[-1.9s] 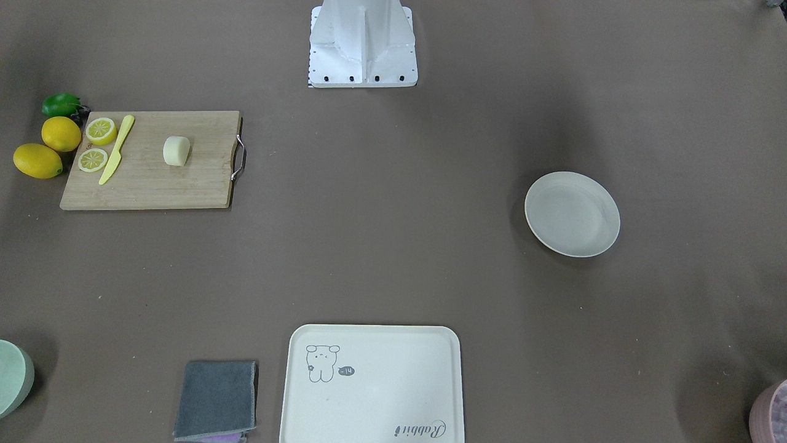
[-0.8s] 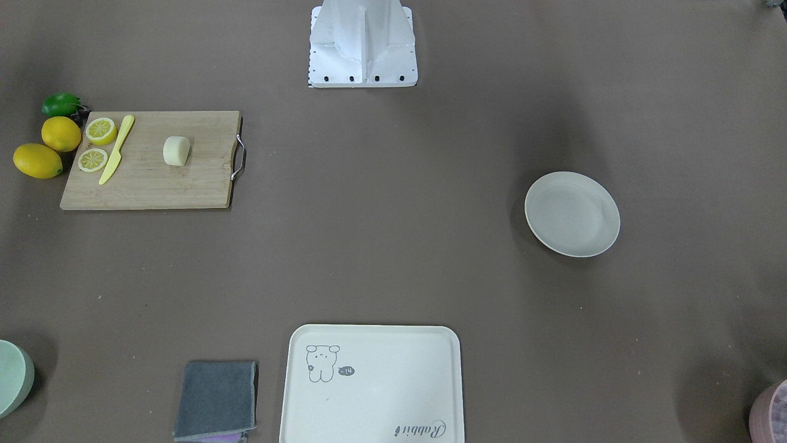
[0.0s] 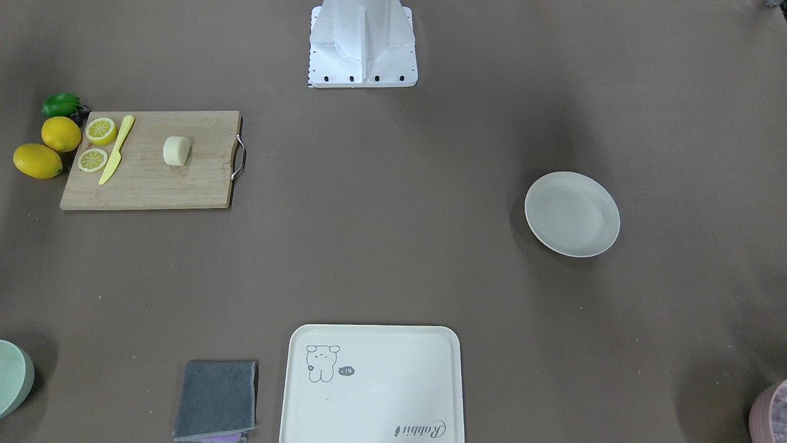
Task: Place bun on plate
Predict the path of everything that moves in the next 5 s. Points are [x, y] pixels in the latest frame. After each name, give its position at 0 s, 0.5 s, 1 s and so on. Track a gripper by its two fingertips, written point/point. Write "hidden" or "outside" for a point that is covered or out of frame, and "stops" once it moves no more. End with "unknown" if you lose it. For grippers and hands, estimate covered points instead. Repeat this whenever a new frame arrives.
round white plate: [572, 214] [572, 214] [572, 214] [572, 214] [572, 214] [571, 213] [565, 213] [525, 217] [456, 209] [388, 202] [365, 201]
robot's left gripper: outside outside/[785, 182] [760, 208]/[713, 196] [702, 222]/[662, 210] [646, 222]/[611, 211] [626, 220]/[603, 212] [607, 218]/[605, 218] [576, 226]/[575, 226] [487, 218]/[486, 218] [429, 207]/[427, 206] [422, 204]/[409, 200]
robot's right gripper: outside outside outside [7, 165]/outside [49, 176]/outside [61, 175]/[11, 180] [61, 175]/[11, 179] [61, 175]/[12, 179] [62, 175]/[12, 180] [62, 175]/[13, 180] [68, 176]/[20, 180]

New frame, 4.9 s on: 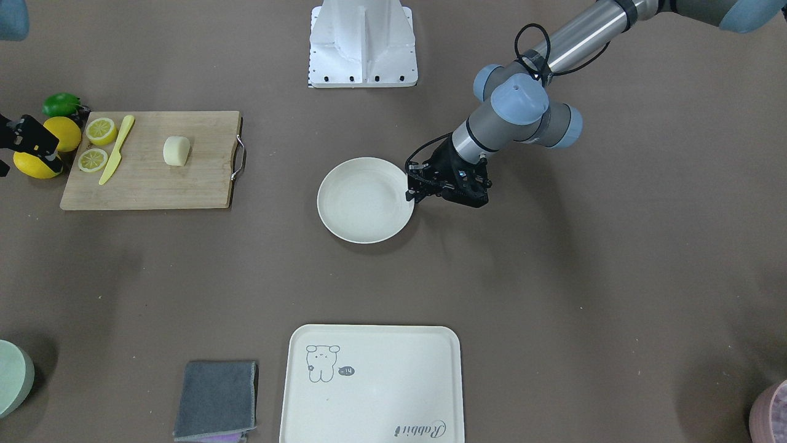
small white bun: [176, 150] [176, 150] [176, 150] [176, 150] [176, 150] [176, 150] [182, 151] [222, 159] [261, 167] [301, 175] [345, 189]
robot's left gripper: [417, 202]/[411, 200] [468, 219]/[437, 213] [621, 240]/[577, 231] [722, 239]/[674, 228] [772, 230]/[724, 223] outside/[783, 218] stops
robot's right gripper: [64, 175]/[15, 180] [112, 176]/[66, 178] [174, 163]/[132, 162] [192, 156]/[151, 156] [194, 154]/[153, 155] [196, 155]/[157, 155] [194, 161]/[167, 161] [193, 163]/[186, 163] [233, 170]/[229, 170] [313, 183]/[306, 183] [372, 194]/[346, 192]

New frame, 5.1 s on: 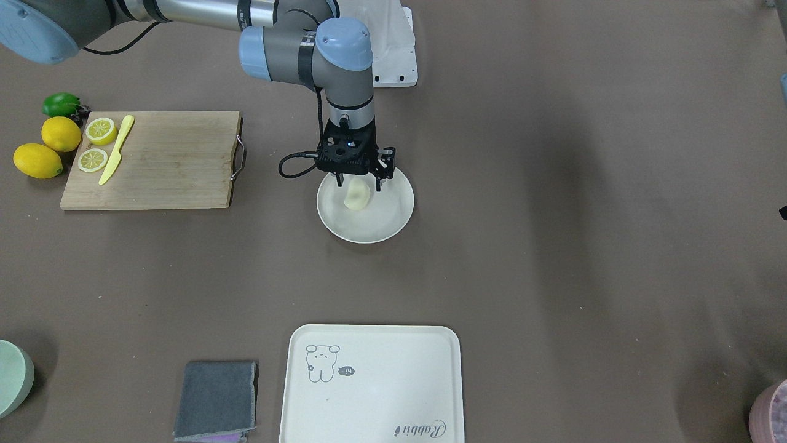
robot's left gripper: outside/[784, 214] outside/[784, 214] outside/[786, 202] outside outside stops
robot's right gripper: [379, 192]/[344, 188] [386, 189]/[345, 185] [373, 202]/[329, 196] [317, 212]/[268, 208] [201, 228]/[146, 228] [61, 223]/[2, 226] outside outside outside outside outside

